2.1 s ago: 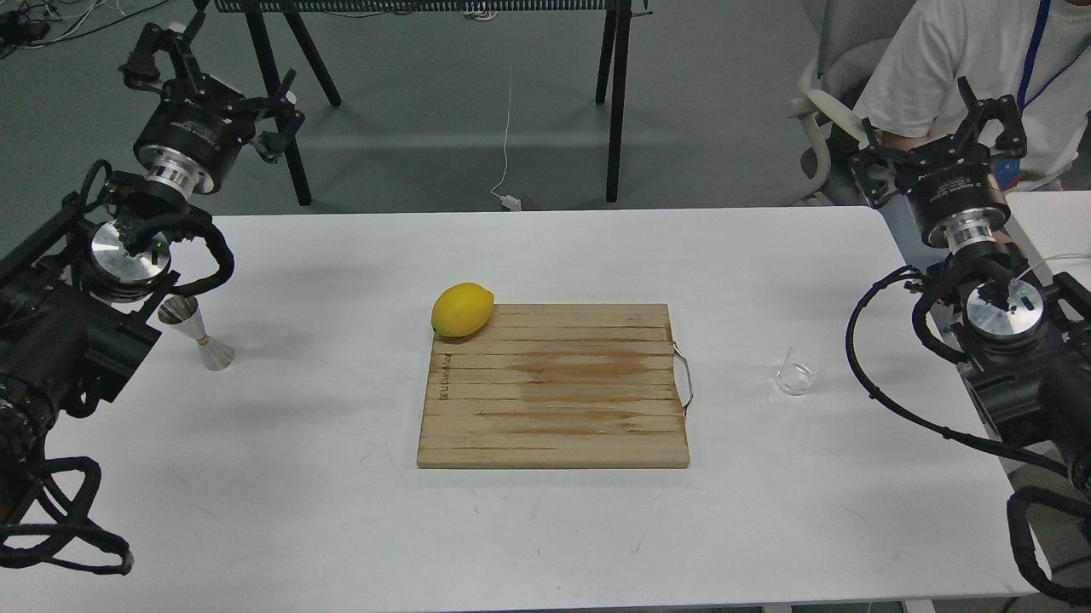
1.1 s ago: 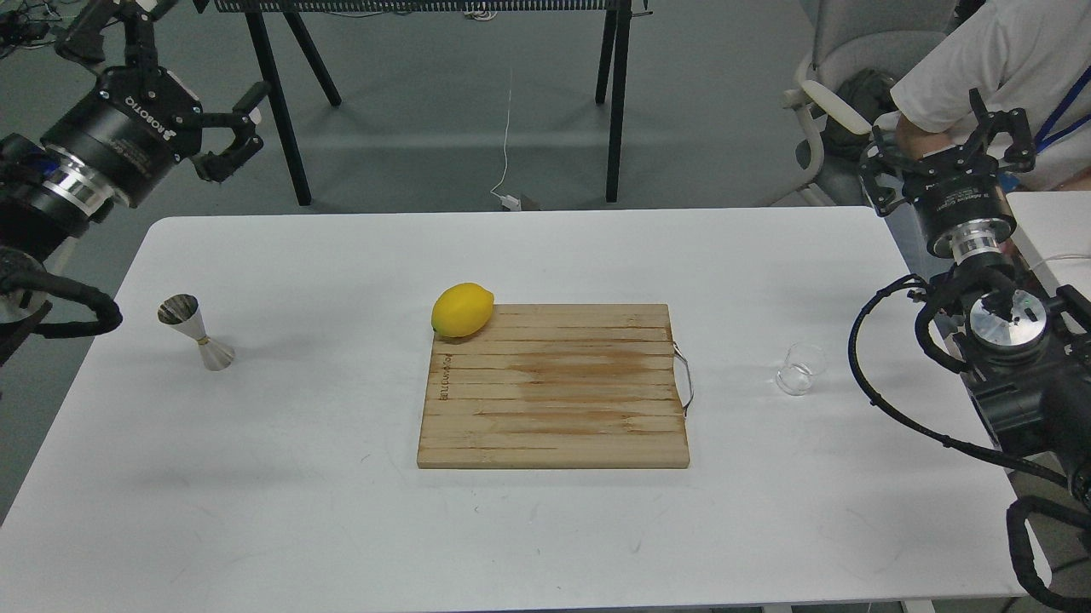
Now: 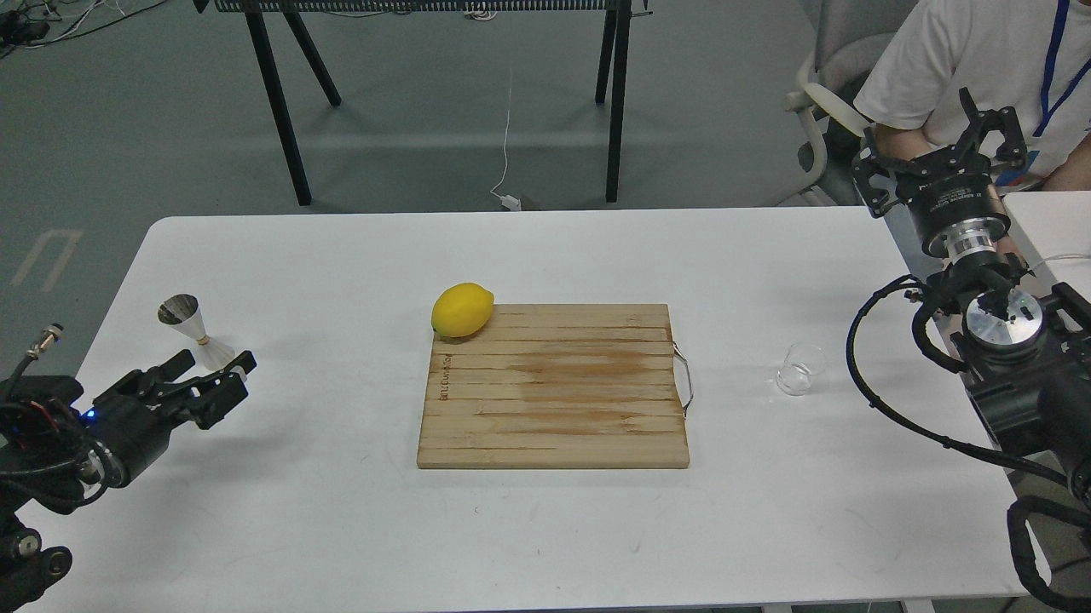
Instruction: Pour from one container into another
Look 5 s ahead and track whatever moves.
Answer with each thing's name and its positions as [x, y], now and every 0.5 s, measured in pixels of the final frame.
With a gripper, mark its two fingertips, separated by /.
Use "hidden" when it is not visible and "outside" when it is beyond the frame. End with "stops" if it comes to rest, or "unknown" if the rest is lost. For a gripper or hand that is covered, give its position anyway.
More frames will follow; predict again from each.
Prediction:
steel jigger: [196, 332] [196, 332] [196, 332] [201, 332] [210, 329] [217, 306] [247, 235] [363, 166] [570, 239] [650, 311] [623, 341]
robot's left gripper: [253, 359]/[198, 355] [238, 348]/[183, 348] [235, 321]/[183, 323] [231, 327]/[203, 328] [226, 330]/[215, 331] [228, 324]/[224, 324] [254, 231]/[250, 231] [388, 168]/[384, 166] [590, 256]/[587, 252] [657, 329]/[655, 325] [627, 352]/[625, 348]
robot's right gripper: [962, 93]/[874, 128] [962, 90]/[874, 126] [962, 88]/[874, 125] [959, 88]/[871, 125] [957, 89]/[869, 125] [953, 78]/[864, 116] [962, 60]/[870, 101] [1010, 77]/[914, 119] [1019, 104]/[925, 145] [1051, 94]/[952, 136] [1057, 84]/[956, 128]

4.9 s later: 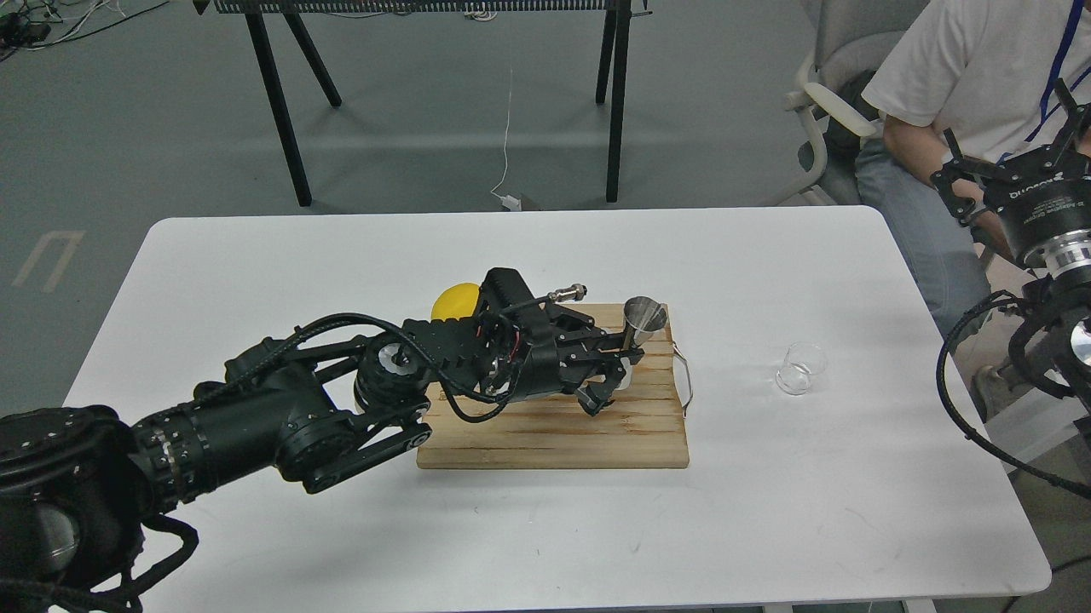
steel jigger: [634, 342] [568, 334] [544, 337] [552, 344] [549, 349] [541, 356] stops
robot's left gripper: [640, 356]/[637, 352] [572, 345]/[569, 340] [549, 348]/[545, 343] [559, 359]/[550, 348] [559, 368]/[548, 353] [561, 371]/[545, 350] [569, 385]/[540, 347] [539, 388]/[509, 348] [476, 361]/[442, 317] [429, 140]/[394, 146] [256, 24]/[306, 100]
robot's right gripper: [1056, 85]/[956, 129] [1056, 83]/[955, 127] [1049, 83]/[949, 127] [1043, 86]/[944, 130] [1042, 86]/[943, 130] [1041, 87]/[942, 131] [1041, 86]/[943, 130] [1048, 83]/[948, 127] [1060, 93]/[959, 139] outside/[989, 191] [1058, 280]/[960, 286]

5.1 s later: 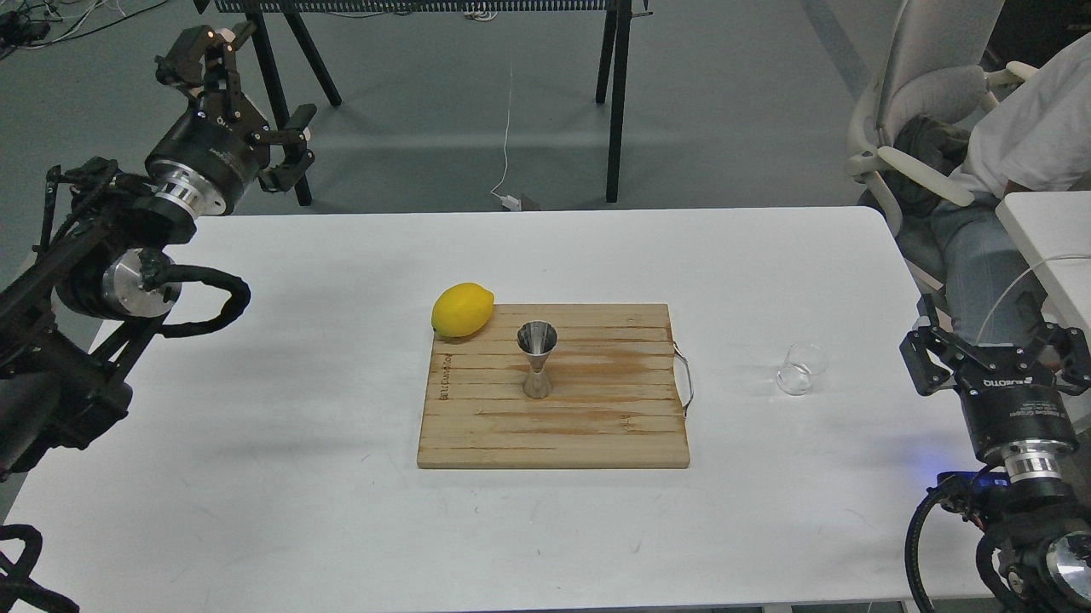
small clear glass cup: [798, 370] [798, 370] [798, 370] [798, 370] [799, 370] [801, 369] [798, 358] [772, 312] [696, 265] [616, 257] [577, 272]
robot's left gripper: [253, 28]/[308, 103] [254, 31]/[310, 105] [260, 43]/[314, 116] stops
robot's right gripper: [1024, 296]/[932, 297] [928, 362]/[851, 367] [865, 373]/[796, 384] [830, 366]/[765, 376] [830, 362]/[769, 371] [825, 367]/[772, 375] [810, 358]/[777, 363] [790, 292]/[758, 302] [700, 246]/[671, 267] [614, 233]/[592, 260] [577, 250]/[561, 280]

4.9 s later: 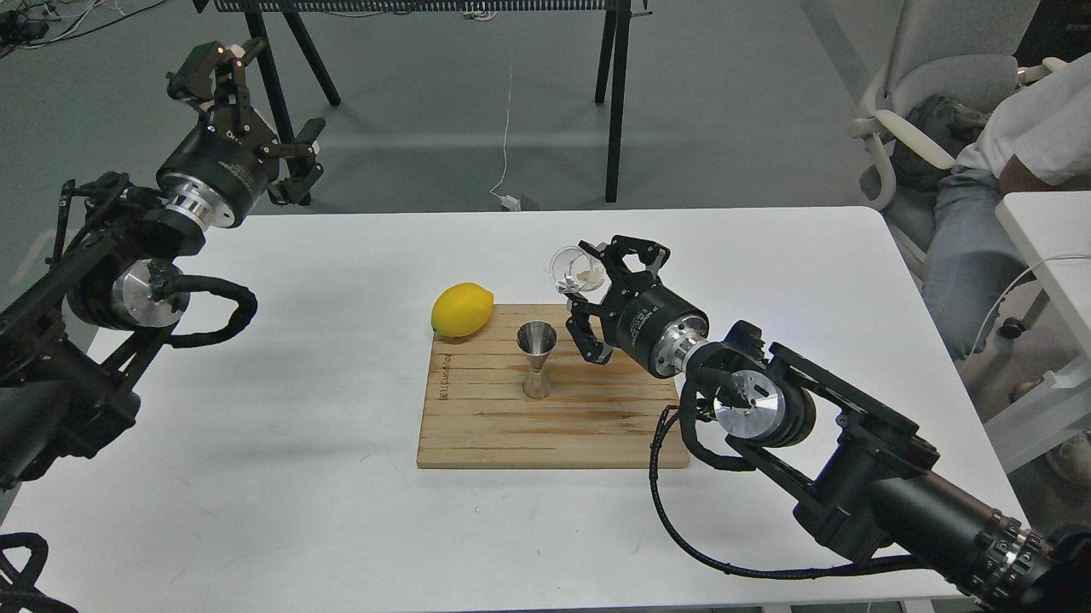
small clear glass cup: [580, 271] [563, 279] [554, 286] [552, 300] [551, 291] [546, 281] [561, 279] [547, 281] [536, 279] [531, 275] [526, 271]
robot's right gripper: [584, 247]/[567, 277] [558, 263]/[546, 294] [558, 260]/[548, 292] [555, 271]/[552, 301] [553, 262]/[551, 292] [544, 250]/[544, 279] [559, 249]/[562, 278] [545, 250]/[550, 278] [533, 255]/[541, 280] [522, 258]/[534, 281] [512, 254]/[527, 273]

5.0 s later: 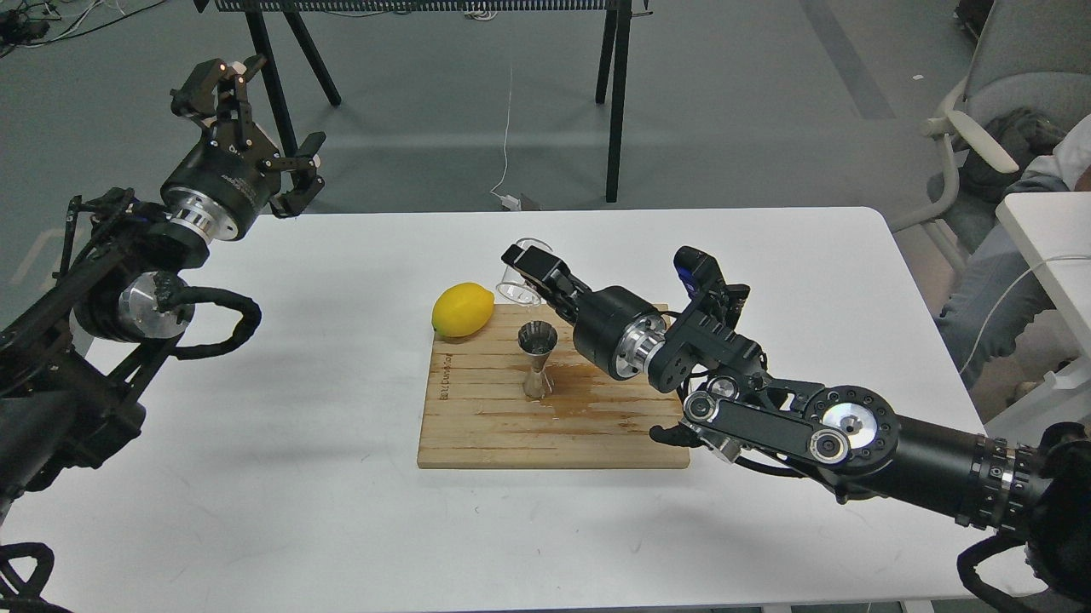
small clear glass cup: [525, 271] [552, 255] [588, 266] [708, 286] [786, 320] [823, 355] [826, 375] [826, 375] [824, 376] [816, 378] [812, 379]
robot's right gripper: [511, 254]/[526, 273] [535, 240]/[553, 255] [594, 236]/[601, 262] [724, 265]/[709, 295] [802, 309]/[775, 328] [823, 354]/[796, 366] [827, 369]/[799, 378] [834, 366]/[803, 376] [832, 366]/[796, 378] [855, 362]/[796, 385] [919, 280]/[850, 318]

